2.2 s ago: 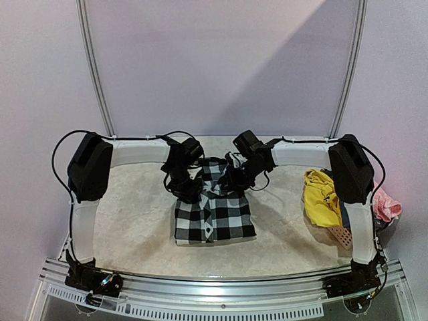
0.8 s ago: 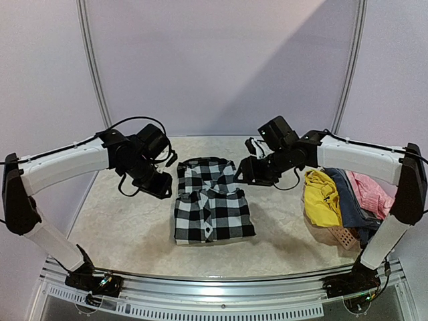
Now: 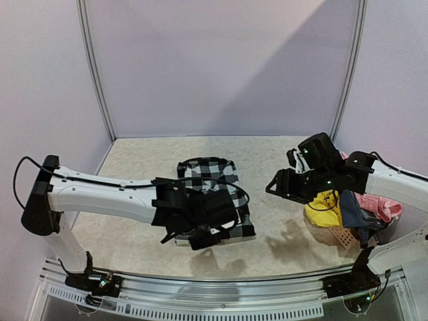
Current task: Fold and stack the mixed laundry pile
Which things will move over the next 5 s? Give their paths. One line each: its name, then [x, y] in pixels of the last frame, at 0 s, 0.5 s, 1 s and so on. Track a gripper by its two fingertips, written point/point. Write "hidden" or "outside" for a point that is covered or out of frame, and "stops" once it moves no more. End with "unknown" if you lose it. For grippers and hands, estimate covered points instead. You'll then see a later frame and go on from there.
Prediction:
black and white plaid shirt: [211, 203] [211, 203] [211, 203] [211, 203] [210, 204] [207, 216] [204, 226] [202, 228] [201, 227] [200, 225] [200, 220]
robot's left gripper: [207, 223]/[212, 239] [215, 227]/[217, 243] [220, 230]/[221, 245] [222, 231]/[223, 234] [219, 234]/[219, 235] [210, 249]/[210, 250] [208, 254]/[208, 255] [204, 252]/[204, 253] [200, 241]/[200, 243] [200, 230]/[201, 231] [200, 216]/[200, 217]
robot's right gripper: [267, 190]/[283, 195] [271, 192]/[288, 197] [274, 191]/[292, 197] [270, 189]/[288, 195] [264, 182]/[283, 186] [257, 180]/[268, 182] [226, 197]/[226, 197] [194, 222]/[194, 222] [197, 242]/[197, 242] [200, 242]/[200, 242] [226, 204]/[226, 204]

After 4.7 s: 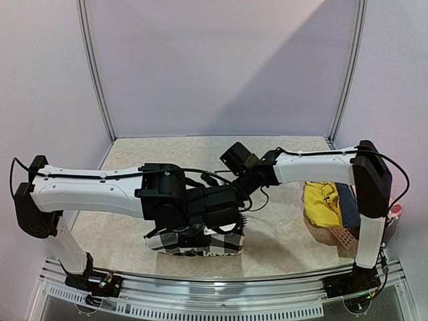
black and white plaid shirt: [199, 225] [200, 215] [203, 210] [205, 207] stops
robot's left gripper: [201, 226]/[201, 228] [203, 205]/[203, 206] [206, 195]/[206, 196] [210, 186]/[210, 186] [209, 180]/[210, 186] [206, 159]/[216, 181] [168, 133]/[191, 154] [162, 178]/[181, 188] [172, 196]/[191, 203] [173, 212]/[190, 218] [168, 206]/[186, 212]
robot's right gripper: [208, 216]/[208, 216] [245, 198]/[245, 198] [256, 198]/[256, 198] [255, 198]/[255, 198] [253, 198]/[253, 198] [254, 192]/[254, 192] [251, 181]/[253, 181] [221, 187]/[226, 187] [211, 200]/[216, 201] [219, 207]/[224, 208] [219, 206]/[224, 206]

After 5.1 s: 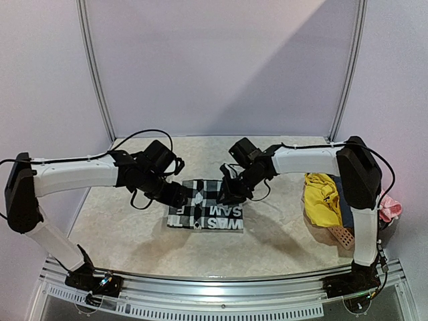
robot's left gripper: [168, 196]/[186, 202] [175, 179]/[193, 183] [177, 181]/[193, 184] [179, 188]/[193, 190] [178, 189]/[192, 191] [177, 185]/[191, 187] [174, 174]/[190, 175] [181, 192]/[196, 195] [182, 200]/[197, 203] [182, 195]/[199, 200] [187, 202]/[207, 209]
robot's right gripper: [218, 201]/[224, 202] [216, 176]/[222, 178] [225, 177]/[230, 179] [228, 179]/[232, 182] [227, 180]/[231, 182] [227, 173]/[231, 175] [229, 153]/[236, 155] [228, 185]/[234, 186] [231, 196]/[237, 197] [233, 193]/[240, 194] [250, 177]/[261, 179]

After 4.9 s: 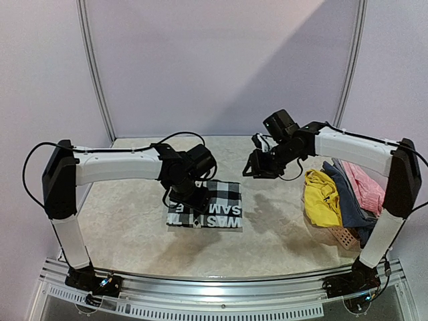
black and white plaid shirt: [205, 204] [205, 204] [203, 201] [189, 190] [167, 176] [151, 165] [144, 158] [142, 154] stops
robot's left gripper: [187, 201]/[206, 208] [194, 205]/[214, 212] [196, 208]/[215, 214] [176, 194]/[193, 198] [153, 179]/[168, 183] [137, 168]/[152, 171] [130, 158]/[144, 161] [128, 152]/[141, 154] [124, 145]/[139, 146] [116, 125]/[139, 127] [121, 146]/[147, 149]
robot's right gripper: [244, 174]/[254, 176] [271, 186]/[282, 190] [277, 188]/[290, 193] [274, 188]/[287, 193] [263, 182]/[277, 187] [255, 186]/[269, 190] [244, 182]/[258, 186] [241, 184]/[255, 188] [240, 177]/[254, 181] [253, 156]/[271, 161] [292, 155]/[315, 162]

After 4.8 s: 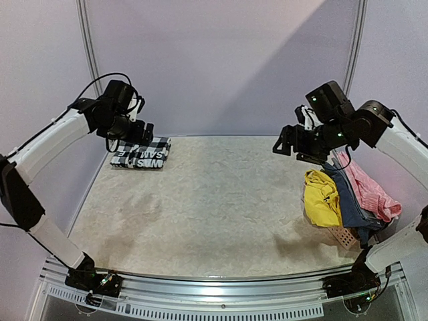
pink drawstring shorts: [368, 189] [368, 189] [368, 189] [368, 189] [368, 189] [368, 189] [368, 187] [364, 175] [351, 164] [308, 161] [239, 167]
robot's left gripper: [126, 135]/[151, 139] [116, 157]/[142, 157] [128, 170]/[149, 170] [133, 178]/[154, 180] [136, 181]/[158, 183] [143, 181]/[165, 184] [144, 182]/[166, 185] [146, 180]/[168, 183] [148, 176]/[169, 180] [143, 166]/[163, 171] [140, 165]/[160, 172]
robot's right gripper: [274, 150]/[297, 157] [324, 161]/[347, 175] [355, 172]/[370, 192] [365, 181]/[382, 198] [364, 190]/[381, 205] [365, 195]/[379, 207] [371, 193]/[371, 193] [366, 150]/[367, 150] [333, 107]/[333, 107] [270, 73]/[270, 73] [237, 70]/[237, 71]

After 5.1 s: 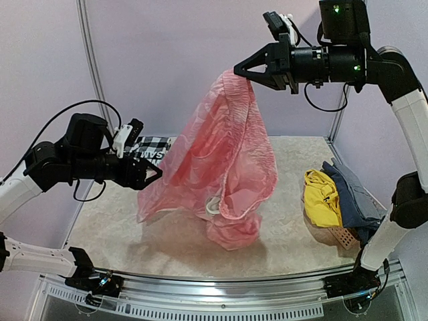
pink drawstring shorts: [217, 169] [229, 180] [245, 190] [249, 196] [249, 198] [249, 199] [249, 199] [249, 199] [249, 198] [248, 195] [237, 187]
robot's left gripper: [141, 166]/[162, 173] [140, 188]/[158, 198] [148, 214]/[163, 223] [183, 241]/[195, 258] [204, 254]/[212, 270] [210, 255]/[216, 269] [212, 256]/[216, 267] [210, 255]/[211, 257] [203, 238]/[203, 238] [181, 208]/[181, 208] [145, 158]/[145, 158]
robot's right gripper: [235, 71]/[235, 71] [249, 95]/[249, 95] [254, 107]/[254, 107] [267, 119]/[267, 119] [271, 130]/[271, 130] [274, 131]/[274, 132] [275, 132]/[275, 132] [275, 132]/[276, 132] [276, 136]/[276, 136] [281, 127]/[282, 128] [278, 115]/[278, 115]

